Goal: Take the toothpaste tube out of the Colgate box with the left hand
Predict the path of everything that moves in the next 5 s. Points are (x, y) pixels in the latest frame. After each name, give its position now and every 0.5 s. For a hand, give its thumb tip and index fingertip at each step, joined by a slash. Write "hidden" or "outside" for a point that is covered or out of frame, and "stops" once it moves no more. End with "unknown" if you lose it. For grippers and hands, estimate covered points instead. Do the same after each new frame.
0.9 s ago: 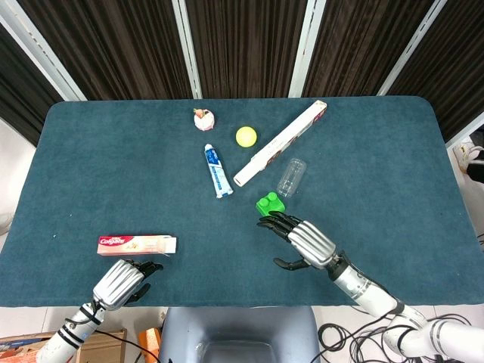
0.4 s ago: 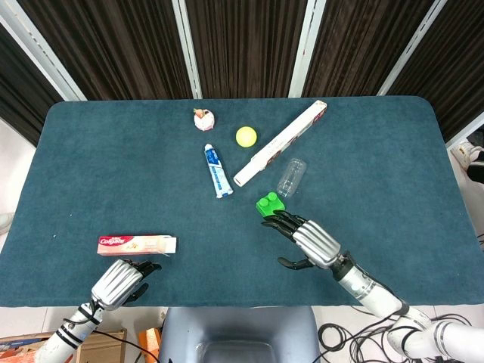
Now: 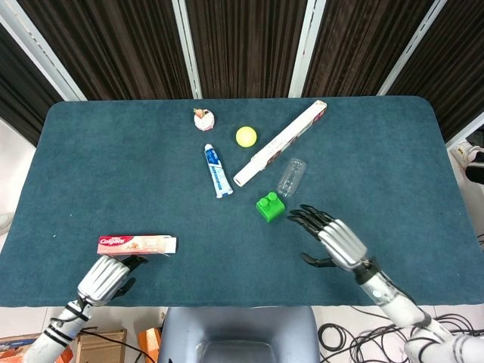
Colgate toothpaste box: (137, 245) (137, 245) (137, 245) (137, 245) (138, 245) (138, 245) (128, 237) (107, 222) (93, 213) (91, 211) (115, 237)
left robot hand: (135, 279)/(147, 260) (118, 265)/(130, 236) (114, 259)/(125, 227) (111, 256)/(122, 223) (109, 254)/(116, 230) (110, 254)/(115, 231) (97, 244)/(104, 220) (78, 229)/(83, 202) (71, 219)/(74, 194) (70, 218)/(73, 193) (87, 245)/(92, 220)
right robot hand: (301, 255)/(287, 217) (353, 274)/(344, 234) (363, 283)/(355, 243) (363, 287)/(352, 247) (362, 289)/(351, 250) (361, 289)/(349, 250) (361, 290)/(349, 250) (362, 292)/(350, 253) stops

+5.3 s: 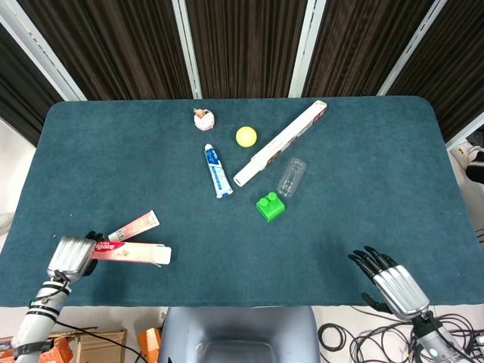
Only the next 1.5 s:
left robot hand: (97, 260)/(103, 236) (100, 268)/(104, 235) (86, 267)/(87, 222) (70, 265)/(64, 218)
right robot hand: (362, 294)/(348, 256) (362, 294)/(348, 256) (364, 291)/(352, 252) (368, 286)/(358, 247)

